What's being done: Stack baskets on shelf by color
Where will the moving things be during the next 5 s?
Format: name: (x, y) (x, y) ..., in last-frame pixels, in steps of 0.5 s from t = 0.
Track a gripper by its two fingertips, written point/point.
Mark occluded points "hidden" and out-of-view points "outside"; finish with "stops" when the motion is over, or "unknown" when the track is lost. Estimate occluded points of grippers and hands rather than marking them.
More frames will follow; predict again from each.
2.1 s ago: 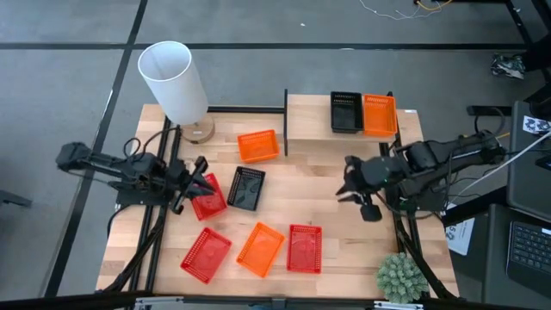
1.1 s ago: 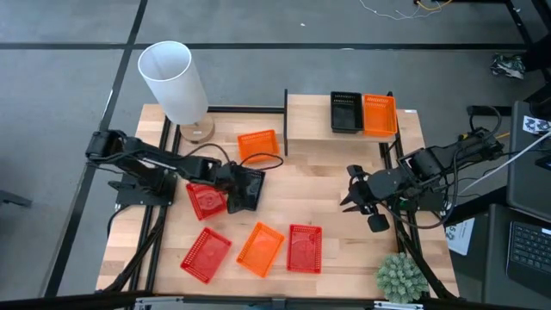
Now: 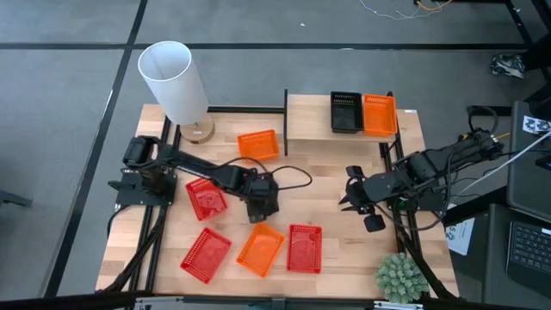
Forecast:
black plastic basket: (263, 201) (307, 193) stops
orange plastic basket: (258, 146) (258, 146) (258, 146) (258, 146) (259, 162) (259, 178) (259, 182) (259, 182) (259, 182) (257, 183) (256, 186)
robot's left gripper: (263, 198)/(264, 200) (302, 194)/(303, 196) (252, 163)/(253, 165) (260, 147)/(261, 149) (255, 163)/(256, 164) (265, 195)/(266, 197) (275, 208)/(275, 211) (255, 210)/(254, 212) (248, 199)/(248, 201) stops
robot's right gripper: (342, 211)/(340, 205) (342, 212)/(340, 206) (342, 212)/(341, 206) (343, 211)/(342, 206) (343, 211)/(342, 206) (343, 211)/(342, 206) (324, 213)/(323, 208) (284, 213)/(283, 208) (263, 207)/(263, 201) (267, 203)/(267, 198) (274, 204)/(273, 199)

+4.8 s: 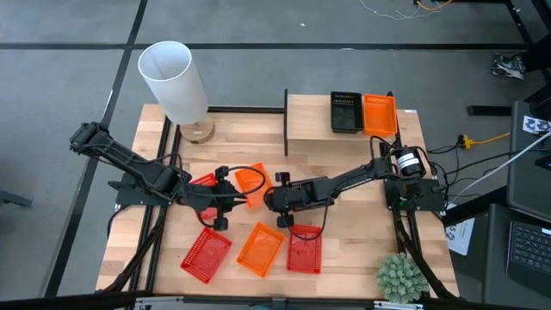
orange plastic basket: (255, 185) (259, 188) (263, 191) (268, 191) (268, 188) (297, 163) (361, 129) (390, 116) (396, 111) (391, 108) (387, 108)
robot's right gripper: (269, 203)/(269, 198) (275, 206)/(275, 201) (275, 213)/(273, 208) (280, 212)/(279, 208) (276, 207)/(276, 207) (305, 186)/(305, 186) (361, 152)/(361, 152) (381, 139)/(381, 139) (390, 133)/(390, 133) (385, 129)/(385, 129) (384, 128)/(384, 128)

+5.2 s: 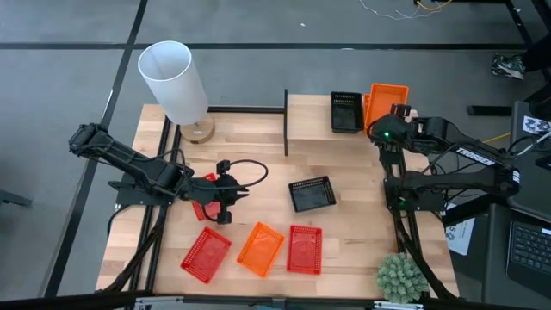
red plastic basket: (207, 196) (207, 196) (207, 196) (207, 196) (207, 196) (207, 196) (207, 196) (207, 196) (207, 196) (213, 196) (247, 194)
robot's left gripper: (250, 191)/(250, 194) (250, 191)/(250, 194) (250, 191)/(250, 194) (250, 191)/(250, 194) (250, 191)/(250, 194) (250, 191)/(250, 194) (250, 191)/(250, 194) (250, 191)/(250, 194) (248, 198)/(248, 201) (200, 200)/(201, 202) (232, 197)/(233, 198)
robot's right gripper: (383, 130)/(383, 130) (381, 131)/(382, 126) (382, 125)/(383, 119) (380, 124)/(382, 117) (368, 133)/(370, 127) (377, 150)/(379, 144) (385, 141)/(388, 136) (385, 143)/(389, 137) (362, 183)/(364, 179) (353, 209)/(353, 203) (343, 220)/(343, 213)

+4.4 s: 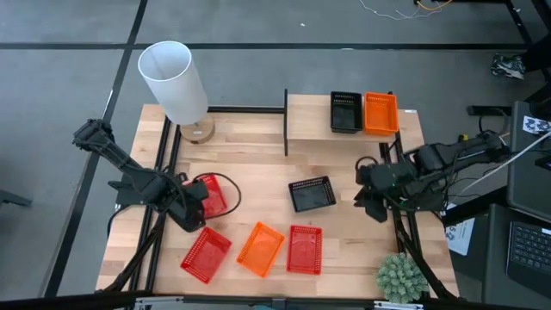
red plastic basket: (207, 196) (241, 194) (275, 192) (275, 193) (275, 193) (275, 192) (277, 189) (286, 168) (296, 138) (304, 114) (306, 114)
robot's left gripper: (203, 203)/(203, 205) (219, 197)/(220, 198) (285, 202)/(286, 204) (248, 205)/(248, 207) (232, 193)/(232, 196) (226, 188)/(226, 191) (233, 189)/(233, 191) stops
robot's right gripper: (355, 206)/(355, 201) (344, 218)/(344, 212) (342, 221)/(342, 214) (324, 223)/(324, 216) (285, 222)/(284, 216) (282, 213)/(281, 207) (283, 210)/(283, 210) (292, 180)/(292, 179) (302, 132)/(302, 132) (308, 134)/(308, 134) (310, 133)/(310, 133)

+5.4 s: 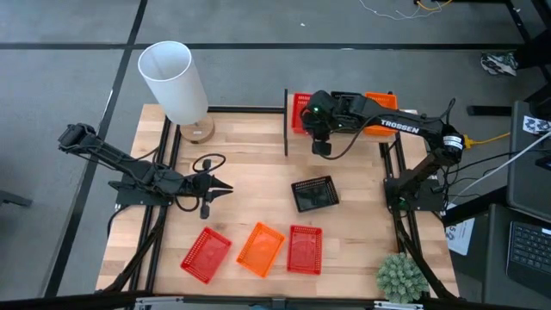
red plastic basket: (305, 250) (305, 250) (305, 250) (305, 250) (305, 250) (305, 250) (304, 250) (304, 250) (305, 250) (308, 212) (313, 130)
robot's right gripper: (310, 134)/(310, 129) (312, 138)/(313, 133) (315, 218)/(313, 213) (303, 258)/(302, 252) (302, 273)/(302, 267) (303, 277)/(303, 271) (302, 278)/(302, 272) (306, 273)/(307, 268) (304, 270)/(305, 270) (302, 237)/(302, 237) (312, 147)/(312, 147)

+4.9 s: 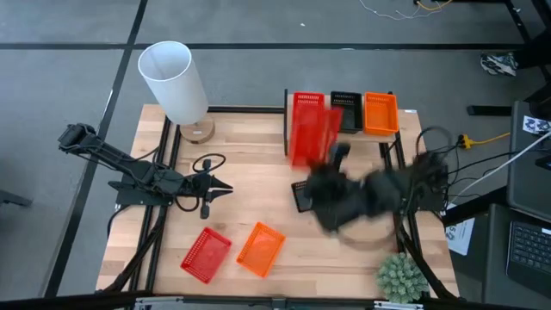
red plastic basket: (313, 138) (311, 83) (310, 95) (309, 103) (308, 109) stops
red plastic basket: (206, 255) (206, 255) (206, 255) (206, 255) (206, 255) (206, 255) (206, 255) (206, 255) (206, 255) (214, 257) (238, 257)
orange plastic basket: (261, 250) (261, 250) (261, 250) (261, 250) (261, 250) (261, 250) (261, 250) (261, 250) (261, 250) (262, 250) (285, 260)
robot's left gripper: (233, 188)/(233, 191) (233, 188)/(233, 191) (233, 188)/(233, 191) (233, 188)/(233, 191) (233, 188)/(233, 191) (233, 188)/(233, 191) (233, 192)/(233, 194) (209, 231)/(209, 234) (186, 253)/(186, 255) (200, 249)/(200, 249) (249, 220)/(249, 221)
robot's right gripper: (308, 160)/(308, 160) (310, 106)/(310, 106) (312, 111)/(312, 111) (313, 121)/(313, 121) (312, 128)/(312, 126) (314, 124)/(315, 119) (309, 143)/(309, 138) (316, 182)/(314, 176) (329, 206)/(328, 199) (336, 224)/(336, 216) (342, 234)/(341, 225)

